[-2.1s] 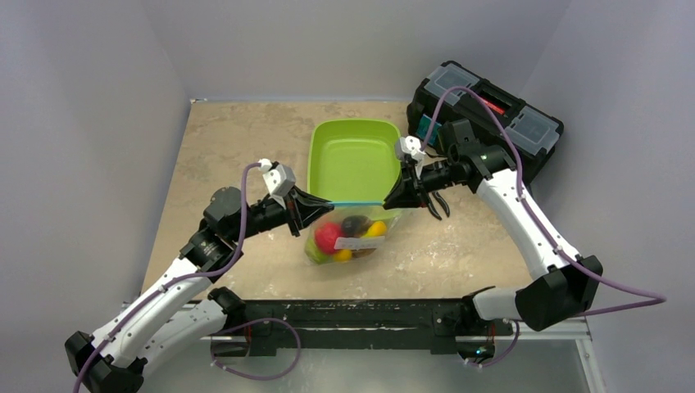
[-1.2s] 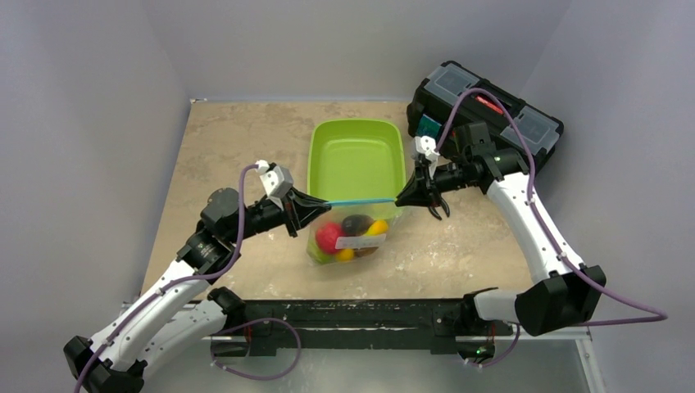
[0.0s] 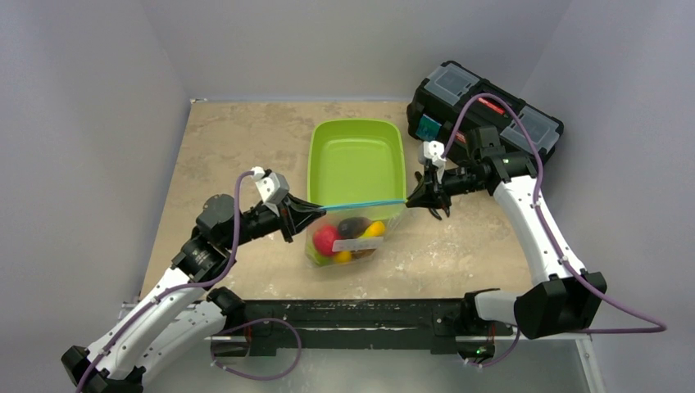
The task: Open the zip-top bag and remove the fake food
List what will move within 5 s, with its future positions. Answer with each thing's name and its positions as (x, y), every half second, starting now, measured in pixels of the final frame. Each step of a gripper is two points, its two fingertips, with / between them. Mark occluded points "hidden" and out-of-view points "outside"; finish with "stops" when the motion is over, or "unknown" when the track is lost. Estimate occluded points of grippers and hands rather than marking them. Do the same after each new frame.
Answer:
clear zip-top bag with blue seal: (352, 232) (352, 233) (352, 233) (353, 232) (355, 232) (356, 230) (373, 224) (446, 204) (456, 201) (435, 207) (434, 210)
purple toy eggplant: (353, 227) (352, 228) (351, 228) (352, 227) (354, 226) (356, 224) (374, 219) (444, 197) (453, 196) (430, 207) (425, 210)
red toy apple: (327, 240) (325, 240) (325, 240) (326, 239) (330, 237) (332, 236) (350, 230) (418, 207) (433, 197) (419, 193) (417, 194)
robot's left gripper: (324, 208)/(325, 209) (322, 208)/(323, 210) (322, 208)/(323, 210) (329, 206)/(329, 207) (335, 206)/(335, 207) (337, 204)/(338, 205) (335, 193)/(343, 210) (337, 182)/(348, 203) (344, 185)/(355, 200) (368, 204)/(376, 219) (396, 200)/(404, 216)
robot's right gripper: (408, 202)/(408, 201) (413, 203)/(413, 201) (416, 211)/(416, 201) (404, 209)/(400, 179) (375, 202)/(373, 185) (367, 208)/(365, 196) (387, 195)/(387, 193) (456, 177)/(457, 176) (468, 177)/(469, 176) (428, 195)/(429, 194) (418, 199)/(419, 198)

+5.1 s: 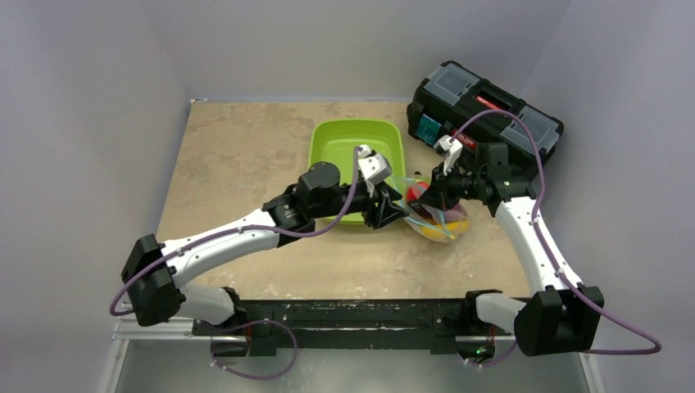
robot's left gripper: (402, 198)/(409, 212) (419, 204)/(423, 215) (417, 204)/(420, 219) (416, 192)/(421, 212) (418, 189)/(425, 208) (415, 192)/(421, 211) (410, 204)/(415, 224) (409, 209)/(413, 228) (411, 215)/(412, 223) (408, 209)/(410, 219) (399, 210)/(401, 222)

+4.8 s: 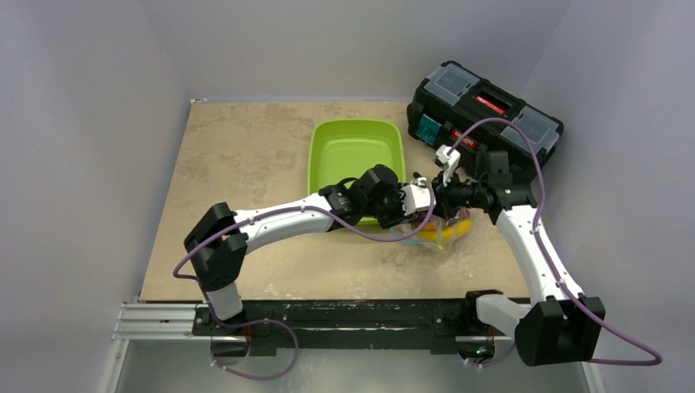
purple toy eggplant: (417, 217) (409, 218) (402, 219) (386, 221) (371, 195) (360, 172) (349, 165) (338, 170) (343, 186) (368, 186) (383, 181)
robot's left gripper: (405, 209)/(407, 220) (394, 211)/(397, 223) (380, 210)/(383, 222) (362, 216)/(365, 228) (345, 204)/(352, 213) (341, 188)/(350, 193) (334, 183)/(342, 182) (327, 184)/(334, 181) (330, 186)/(338, 181) (329, 188)/(345, 181) (317, 192)/(336, 189)

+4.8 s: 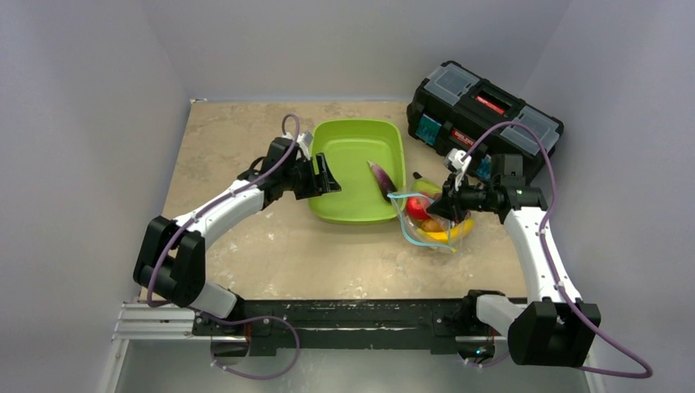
purple toy eggplant: (382, 181) (383, 181) (383, 181) (381, 185) (355, 185) (334, 183) (331, 182) (331, 182) hidden (331, 182) (331, 182)
green plastic tub: (356, 170) (356, 170) (356, 170) (352, 173) (326, 176) (304, 177) stops
robot's left gripper: (321, 192)/(339, 188) (307, 190)/(328, 189) (305, 188)/(321, 187) (307, 190)/(310, 190) (281, 199)/(283, 199) (250, 209)/(262, 204) (259, 197)/(280, 189) (336, 189)/(352, 196) (390, 196)/(402, 212) (394, 197)/(407, 212) (387, 200)/(402, 214)
robot's right gripper: (427, 209)/(427, 208) (427, 209)/(427, 208) (427, 209)/(427, 208) (427, 210)/(427, 209) (427, 210)/(427, 209) (427, 210)/(427, 209) (427, 212)/(428, 211) (426, 211)/(427, 210) (417, 207)/(418, 206) (411, 201)/(412, 200) (408, 208)/(411, 197)

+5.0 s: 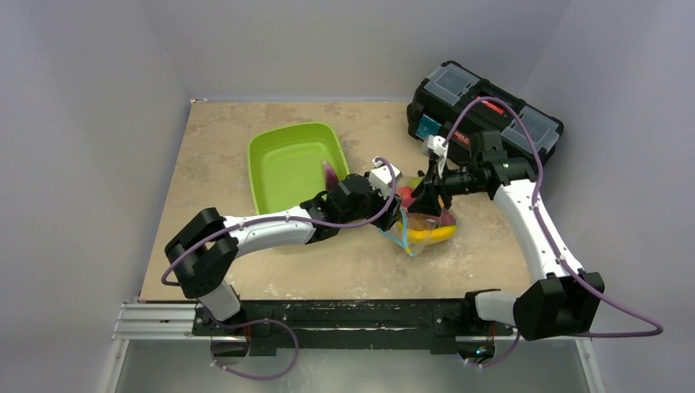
red toy apple: (406, 200) (404, 199) (401, 199) (397, 200) (394, 198) (393, 198) (393, 198) (392, 198) (386, 200) (378, 205) (371, 216)
robot's left gripper: (386, 199)/(402, 214) (383, 195)/(400, 210) (378, 194)/(397, 207) (379, 194)/(401, 205) (381, 197)/(403, 208) (381, 205)/(403, 215) (383, 208)/(402, 216) (380, 205)/(398, 215) (372, 203)/(391, 215) (364, 206)/(382, 220) (358, 213)/(376, 228)
robot's right gripper: (408, 209)/(411, 196) (424, 186)/(425, 184) (419, 191)/(420, 190) (413, 191)/(414, 190) (406, 194)/(407, 193) (406, 198)/(407, 198) (406, 200)/(407, 200) (406, 204)/(406, 203) stops

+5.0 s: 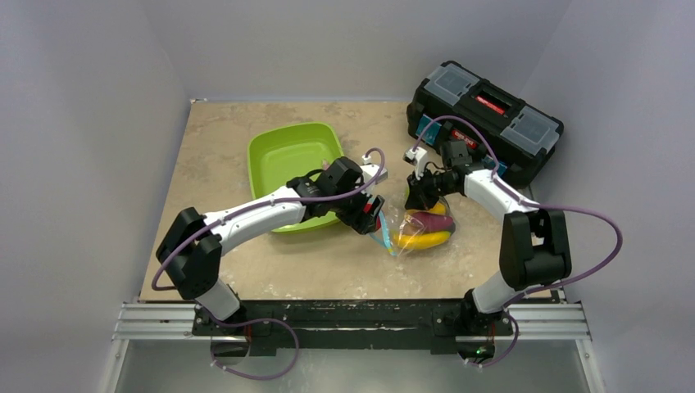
red toy apple: (370, 217) (365, 221) (355, 223) (335, 206) (320, 195) (314, 194) (312, 198) (313, 201) (323, 207) (328, 208) (329, 207)
robot's left gripper: (357, 214)/(375, 228) (349, 217)/(366, 233) (337, 216)/(354, 233) (316, 205)/(337, 219) (301, 197)/(324, 206) (296, 199)/(320, 205) (298, 199)/(321, 203) (299, 201)/(322, 204) (297, 201)/(326, 204) (300, 196)/(326, 200) (330, 219)/(346, 232)
robot's right gripper: (405, 207)/(406, 206) (405, 208)/(405, 207) (404, 209)/(405, 208) (405, 210)/(405, 209) (404, 210)/(405, 209) (404, 210)/(405, 209) (405, 210)/(406, 209) (405, 210)/(406, 209) (405, 211)/(406, 209) (410, 210)/(411, 208) (419, 223)/(421, 210)

